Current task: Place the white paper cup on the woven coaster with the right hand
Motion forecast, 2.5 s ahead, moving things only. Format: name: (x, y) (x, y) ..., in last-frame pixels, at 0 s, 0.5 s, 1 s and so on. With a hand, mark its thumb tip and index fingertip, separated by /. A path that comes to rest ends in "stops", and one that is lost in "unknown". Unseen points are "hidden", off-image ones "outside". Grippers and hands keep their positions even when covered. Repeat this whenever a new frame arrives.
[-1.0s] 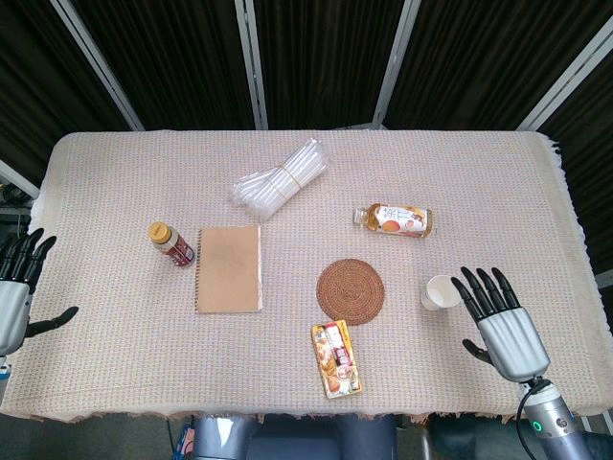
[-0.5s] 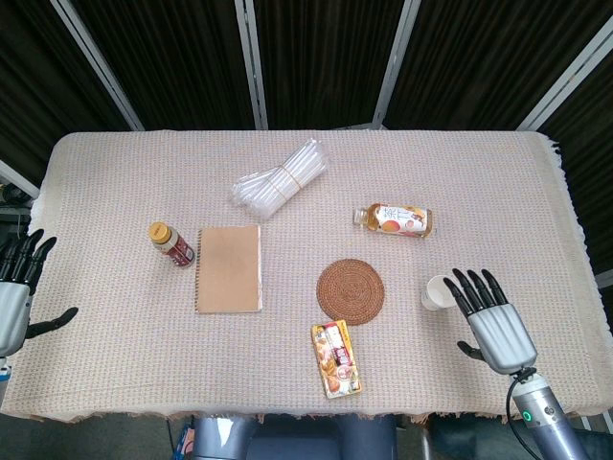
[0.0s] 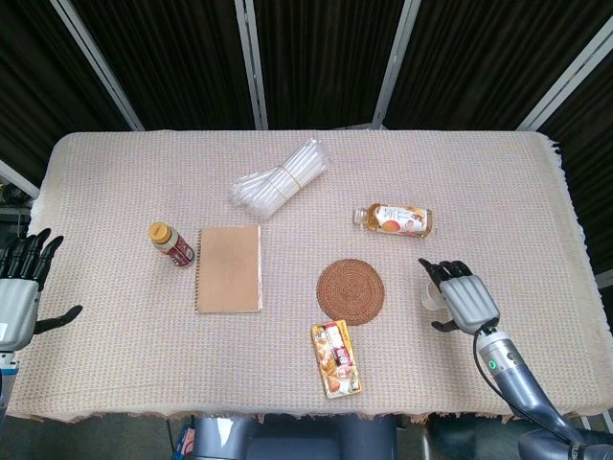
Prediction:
white paper cup: (441, 292) (441, 292) (406, 293) (360, 286) (345, 292) (337, 294)
left robot hand: (81, 307)/(62, 237) (81, 308)/(62, 238) (80, 306)/(61, 236) (75, 301)/(54, 231) stops
right robot hand: (433, 324)/(420, 260) (430, 306)/(421, 266) (406, 305)/(394, 266) (364, 298)/(344, 261) (353, 310)/(324, 261) (383, 311)/(353, 252)

